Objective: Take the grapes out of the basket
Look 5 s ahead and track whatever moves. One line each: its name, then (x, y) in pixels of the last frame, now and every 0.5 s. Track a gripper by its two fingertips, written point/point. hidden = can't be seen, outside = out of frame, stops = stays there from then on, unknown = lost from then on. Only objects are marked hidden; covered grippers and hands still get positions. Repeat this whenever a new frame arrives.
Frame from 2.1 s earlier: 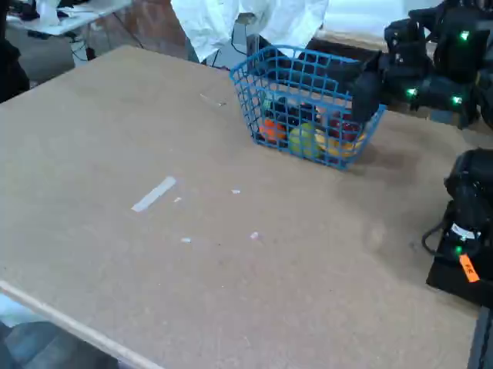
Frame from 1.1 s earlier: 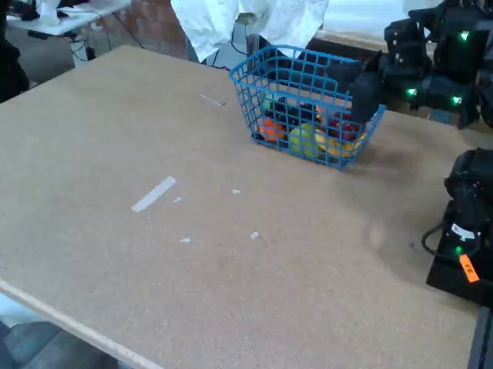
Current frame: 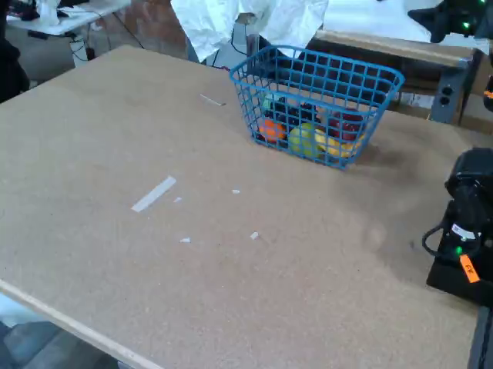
gripper: outside outside (331, 10)/(331, 10) (311, 54)/(313, 53) (293, 46)/(322, 38) (295, 73)/(326, 74) (284, 90)/(313, 93) (280, 98)/(308, 97) (277, 82)/(304, 76) (280, 97)/(305, 86) (282, 119)/(305, 107)

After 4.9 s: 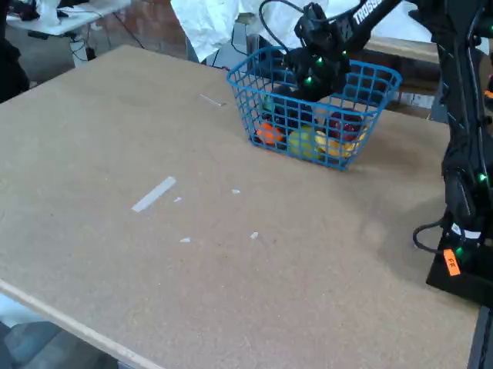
bunch of dark grapes with green leaf: (288, 115) (288, 114) (288, 114) (288, 114) (288, 114) (287, 114) (287, 115) (286, 115) (285, 92) (284, 68) (265, 61)
yellow banana: (339, 146) (339, 146) (339, 146) (339, 146) (339, 146) (338, 147) (338, 148) (337, 148) (335, 151) (332, 154) (332, 155)
gripper: (283, 119)/(305, 107) (286, 110)/(302, 103) (289, 92)/(304, 87) (285, 95)/(305, 83) (260, 73)/(276, 64) (273, 99)/(289, 88) (265, 109)/(281, 99) (262, 124)/(277, 115) (267, 116)/(275, 112) (265, 65)/(273, 61) (256, 0)/outside

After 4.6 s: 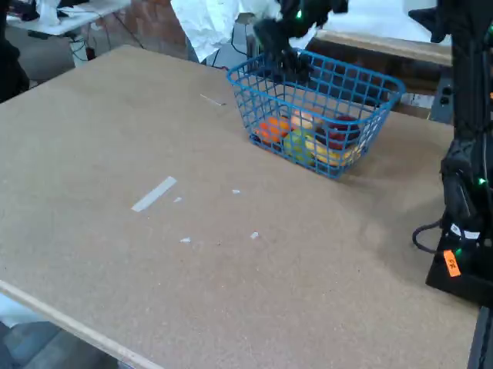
bunch of dark grapes with green leaf: (284, 64) (261, 60) (237, 56) (213, 52) (197, 118) (198, 162) (200, 180) (199, 190) (190, 191) (182, 198) (182, 198)
gripper: (265, 50)/(273, 46) outside outside (188, 35)/(192, 30) (174, 112)/(177, 106) (175, 155)/(178, 149) (178, 177)/(180, 172) (174, 184)/(176, 178) (171, 184)/(174, 173) stops

